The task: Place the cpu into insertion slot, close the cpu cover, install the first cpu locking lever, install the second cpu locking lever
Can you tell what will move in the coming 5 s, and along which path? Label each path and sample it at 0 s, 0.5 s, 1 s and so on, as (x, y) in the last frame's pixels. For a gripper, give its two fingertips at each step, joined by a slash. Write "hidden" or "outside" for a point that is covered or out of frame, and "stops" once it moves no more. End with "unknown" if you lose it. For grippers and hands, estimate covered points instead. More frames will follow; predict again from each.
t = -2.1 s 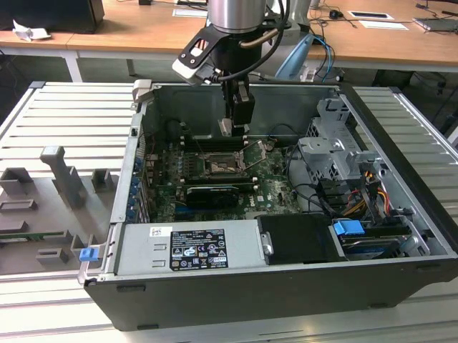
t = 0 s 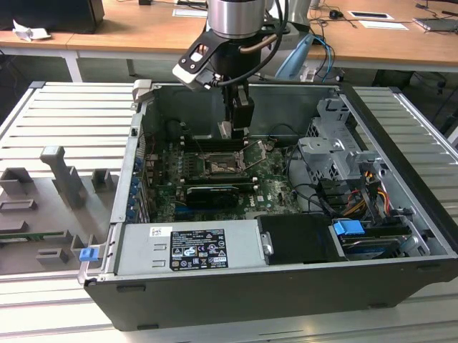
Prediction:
silver CPU chip: (233, 129) (233, 130) (233, 131) (233, 131) (233, 132) (233, 134) (233, 135) (233, 136) stops
gripper: (236, 142)/(231, 126) (236, 142)/(231, 127) (236, 143)/(231, 127) (236, 144)/(231, 128) (236, 145)/(231, 129) (236, 147)/(231, 131) (236, 148)/(231, 132) (236, 149)/(231, 133) stops

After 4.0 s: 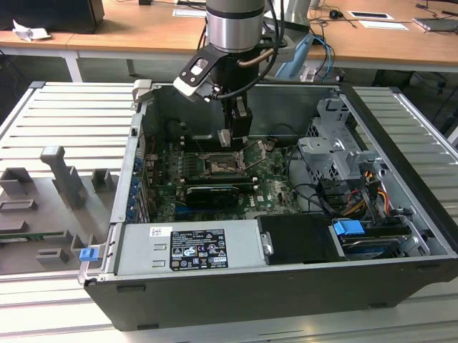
silver CPU chip: (233, 137) (232, 139) (232, 140) (232, 140) (232, 141) (232, 142) (232, 143) (232, 144) (232, 145) stops
gripper: (235, 149)/(231, 134) (235, 151)/(230, 135) (235, 151)/(230, 136) (235, 152)/(230, 137) (235, 153)/(230, 137) (235, 154)/(230, 138) (235, 155)/(230, 139) (235, 156)/(230, 140) (234, 157)/(230, 142) stops

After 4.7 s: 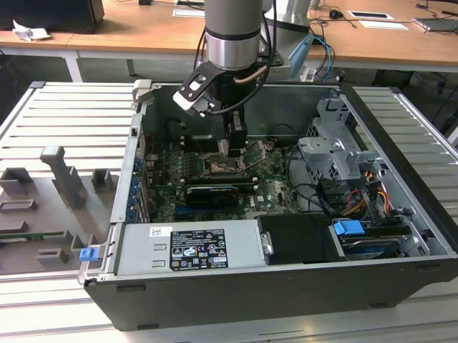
silver CPU chip: (231, 147) (231, 149) (231, 150) (231, 151) (231, 151) (231, 152) (231, 153) (230, 154) (230, 156) stops

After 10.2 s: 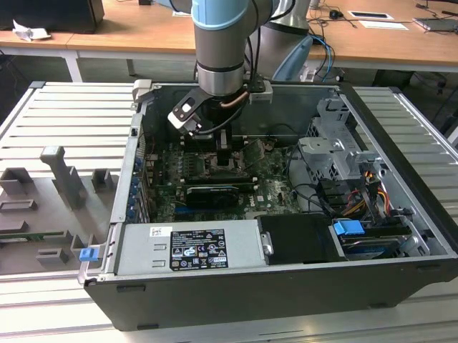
gripper: (223, 168)/(222, 158) (223, 162)/(223, 162) (223, 162)/(223, 162) (223, 162)/(223, 162) (224, 161)/(224, 161) (226, 161)/(226, 161) (226, 160)/(226, 160) (227, 158)/(227, 158) (227, 156)/(227, 156) (229, 154)/(229, 154) (232, 154)/(232, 154)

